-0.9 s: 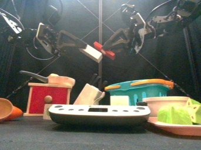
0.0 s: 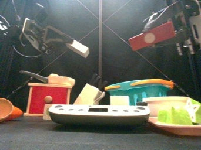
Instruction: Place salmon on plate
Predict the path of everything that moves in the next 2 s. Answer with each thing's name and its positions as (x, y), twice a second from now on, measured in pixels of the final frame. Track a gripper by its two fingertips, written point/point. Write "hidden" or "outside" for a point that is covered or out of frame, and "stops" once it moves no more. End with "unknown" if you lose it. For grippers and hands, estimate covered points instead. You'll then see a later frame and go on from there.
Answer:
red toy salmon piece: (152, 36) (181, 45) (196, 68) (199, 85) hidden
pale wooden block: (78, 49) (64, 42) stops
left gripper: (72, 42)/(74, 44) (57, 36)/(60, 39) (56, 36)/(58, 39) stops
right gripper: (144, 31)/(152, 46) (173, 40)/(181, 54) (196, 55)/(200, 66) outside outside

